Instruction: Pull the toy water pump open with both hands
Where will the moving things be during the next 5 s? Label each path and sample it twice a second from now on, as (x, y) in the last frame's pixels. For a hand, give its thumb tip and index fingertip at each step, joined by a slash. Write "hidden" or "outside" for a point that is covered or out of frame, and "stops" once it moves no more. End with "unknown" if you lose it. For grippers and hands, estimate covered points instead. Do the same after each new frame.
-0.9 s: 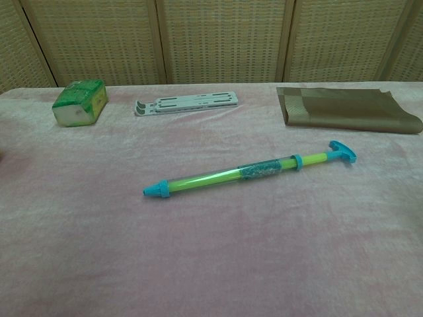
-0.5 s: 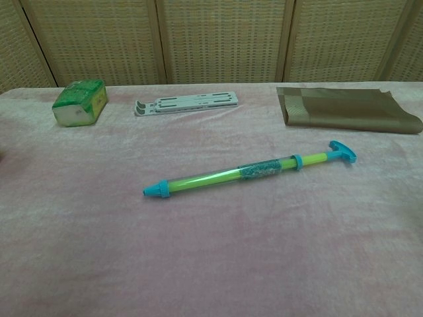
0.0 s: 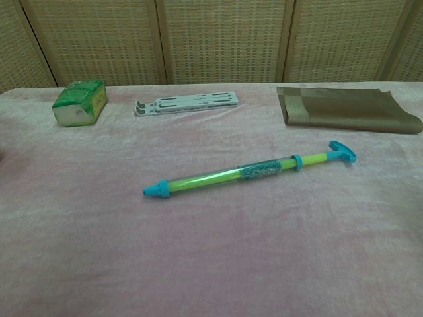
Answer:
green and blue toy water pump: (252, 171) (252, 171) (252, 171) (252, 171) (252, 172) (257, 172) (266, 166) (265, 155) (253, 156) (237, 157) (227, 154)
left robot hand: outside outside outside outside outside outside outside outside outside (42, 147)/(59, 119) (74, 152)/(91, 124)
right robot hand: outside (381, 147)/(359, 106) (348, 149)/(333, 124) (342, 159)/(331, 139) (337, 167)/(331, 150) (338, 170)/(338, 158) (351, 168)/(352, 157) (359, 159)/(360, 147) (352, 159)/(353, 147) (341, 162)/(342, 148) (333, 162)/(335, 148)

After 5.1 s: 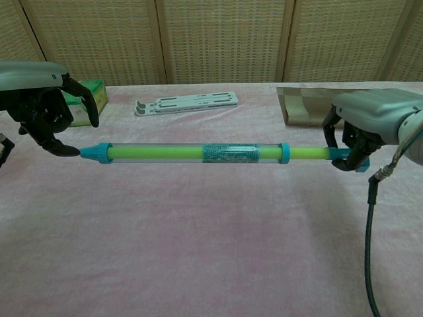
green and blue toy water pump: (225, 153) (223, 150) (225, 149) (228, 147) (231, 147) (221, 146) (208, 153) (207, 152) (212, 158) (228, 191) (234, 204)
left robot hand: (79, 153)/(96, 125) (93, 160)/(108, 136) (105, 160)/(118, 137) (114, 153)/(124, 138) (107, 154)/(117, 139) (70, 155)/(79, 141) (20, 170)/(30, 155) (12, 171)/(22, 156) (12, 170)/(24, 153) (3, 159)/(26, 136) outside
right robot hand: (332, 162)/(334, 148) (333, 160)/(334, 147) (335, 159)/(337, 145) (339, 158)/(341, 144) (344, 156)/(346, 141) (366, 155)/(368, 140) (393, 149)/(396, 135) (401, 146)/(404, 132) (406, 144)/(406, 129) (418, 147)/(405, 127) (422, 129)/(408, 104)

